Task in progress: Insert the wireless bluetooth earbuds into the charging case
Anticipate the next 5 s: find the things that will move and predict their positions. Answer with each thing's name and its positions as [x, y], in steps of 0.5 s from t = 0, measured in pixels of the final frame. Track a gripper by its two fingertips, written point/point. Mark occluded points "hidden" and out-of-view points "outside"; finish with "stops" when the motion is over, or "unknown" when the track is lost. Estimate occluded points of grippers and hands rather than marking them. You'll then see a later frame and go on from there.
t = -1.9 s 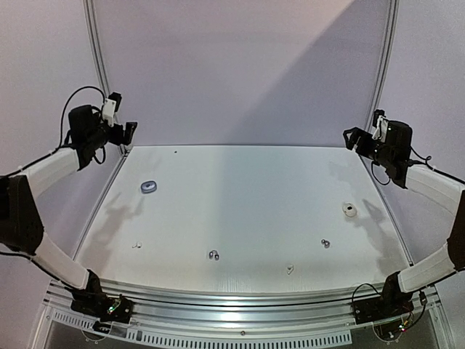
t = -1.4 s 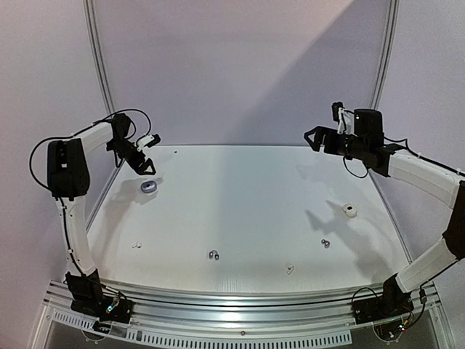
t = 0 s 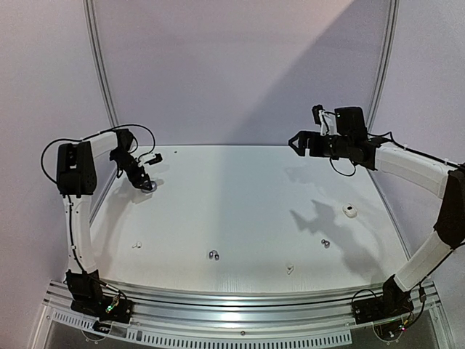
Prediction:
purple charging case: [148, 187] [148, 187] [152, 173] [157, 151] hidden hidden hidden hidden [205, 105] [201, 98] [198, 101]
robot's left gripper: [145, 179]/[151, 189] [147, 183]/[151, 191] [147, 182]/[151, 189] [176, 126]/[176, 142] [191, 126]/[191, 145] [191, 125]/[191, 144] [191, 125]/[191, 144] [189, 117]/[193, 152] [181, 120]/[179, 137] [190, 110]/[186, 123] [195, 109]/[192, 116]
robot's right gripper: [289, 143]/[311, 144] [289, 145]/[311, 146] [289, 144]/[310, 145] [263, 109]/[284, 115] [206, 121]/[225, 122] [194, 133]/[208, 133] [192, 134]/[197, 134] [196, 139]/[200, 138] [214, 100]/[217, 97] [208, 100]/[211, 97] [204, 105]/[207, 101]

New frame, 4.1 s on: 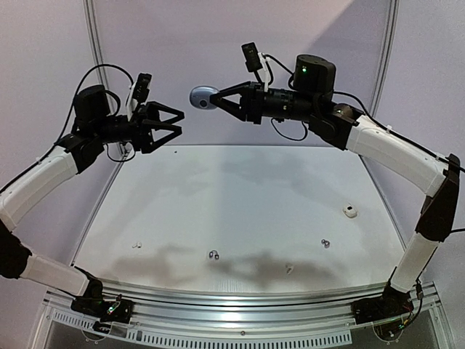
purple charging case: [204, 97] [200, 99] [197, 101] [196, 101] [197, 107] [198, 117] [200, 124] [200, 128] [198, 135] [196, 142] [194, 142]
robot's left gripper: [182, 115]/[180, 131] [193, 110]/[189, 121] [195, 109]/[193, 115] [194, 107]/[192, 113] [195, 113]/[194, 119] [196, 118]/[195, 126] [197, 130]/[196, 139] [197, 135]/[196, 143] [195, 145]/[194, 152] [192, 149]/[192, 156] [189, 147]/[189, 155]
robot's right gripper: [212, 99]/[215, 97] [207, 101]/[210, 98] [204, 105]/[206, 102] [203, 104]/[205, 100] [200, 110]/[210, 98] [201, 118]/[213, 105] [202, 115]/[215, 103] [201, 115]/[215, 101] [271, 85]/[289, 89] [325, 195]/[342, 198] [333, 220]/[344, 222]

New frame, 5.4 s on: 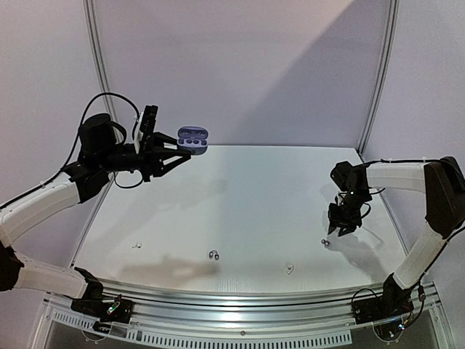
purple charging case: [193, 141] [193, 142] [193, 142] [193, 142] [192, 135] [191, 124] [191, 113] [190, 108] stops
purple clip earbud: [325, 243] [325, 243] [324, 244] [323, 245] [307, 206] [278, 141] [233, 82] [204, 88] [194, 98] stops
robot's left gripper: [188, 147]/[188, 155] [189, 147]/[189, 155] [189, 147]/[189, 155] [189, 147]/[189, 155] [189, 145]/[189, 154] [184, 128]/[187, 135] [187, 119]/[191, 125] [187, 115]/[191, 120] stops
robot's right gripper: [330, 232]/[339, 234] [326, 238]/[334, 240] [324, 241]/[330, 243] [324, 243]/[327, 244] [319, 231]/[321, 231] [280, 136]/[283, 136] [235, 64]/[238, 63] [207, 85]/[209, 83] [196, 95]/[198, 93] stops

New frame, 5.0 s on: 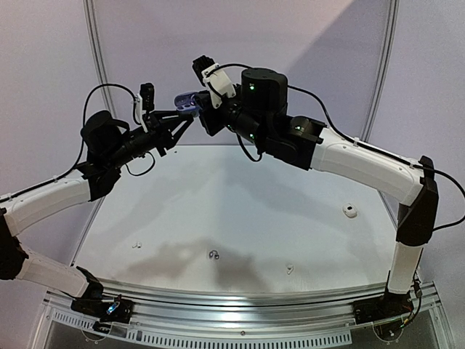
purple charging case: [190, 105] [189, 105] [189, 105] [191, 107] [193, 109] [194, 111] [195, 112] [194, 112] [195, 116] stops
purple clip earbud: [195, 101] [195, 101] [195, 101] [197, 103] [199, 106] [200, 108] [201, 109] [201, 109] [203, 114] stops
robot's left gripper: [186, 113]/[191, 117] [186, 112]/[190, 117] [186, 112]/[190, 117] [188, 115]/[193, 121] [189, 116]/[193, 122] [190, 117]/[194, 124] [190, 118]/[194, 124] [189, 115]/[193, 122] [191, 122]/[192, 131] [192, 125]/[191, 133] [189, 122]/[189, 130]
robot's right gripper: [196, 98]/[199, 96] [192, 102]/[199, 97] [197, 105]/[207, 98] [207, 88]/[207, 88] [199, 100]/[199, 100] [203, 101]/[203, 101] [206, 105]/[206, 105] [205, 100]/[214, 95] [212, 93]/[224, 81] [207, 107]/[218, 95] [205, 114]/[217, 101]

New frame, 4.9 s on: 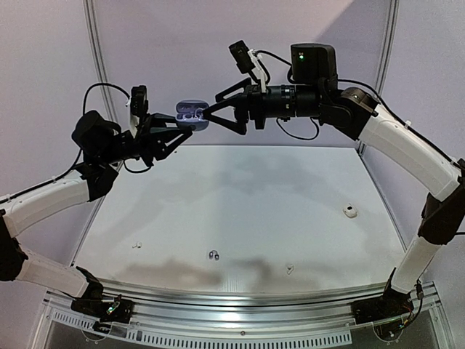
purple charging case: [193, 116] [192, 116] [192, 116] [190, 114] [186, 110] [185, 108] [185, 108] [186, 108] [187, 108] [189, 111] [191, 115]
purple clip earbud: [201, 113] [201, 114] [201, 114] [199, 112] [194, 107] [194, 105] [194, 105] [194, 105] [195, 105] [197, 108] [199, 112]
robot's left gripper: [190, 122]/[189, 130] [189, 122]/[189, 130] [190, 125]/[191, 134] [186, 118]/[185, 126] [185, 117]/[183, 124] [184, 115]/[183, 123] [184, 115]/[183, 123] [185, 111]/[183, 119] [186, 111]/[184, 118] [186, 111]/[184, 119] [190, 119]/[190, 127]
robot's right gripper: [205, 114]/[217, 99] [219, 94]/[226, 88] [214, 102]/[221, 96] [207, 119]/[217, 106] [199, 117]/[205, 105] [194, 118]/[197, 111] [194, 118]/[196, 112] [194, 118]/[196, 112] [194, 118]/[196, 111] [204, 123]/[211, 109] [218, 88]/[223, 81]

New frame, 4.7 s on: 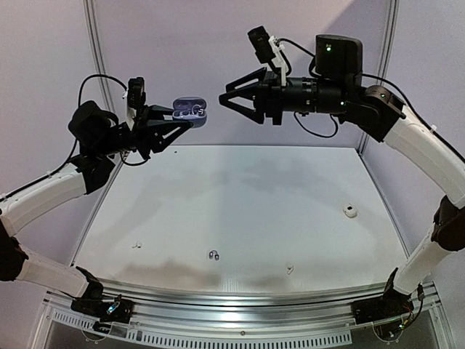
robot's right gripper: [221, 101]/[227, 90] [209, 102]/[212, 97] [203, 108]/[206, 104] [200, 112]/[203, 108] [200, 114]/[203, 110] [199, 114]/[203, 109] [199, 113]/[204, 107] [199, 113]/[204, 108] [200, 114]/[205, 109] stops

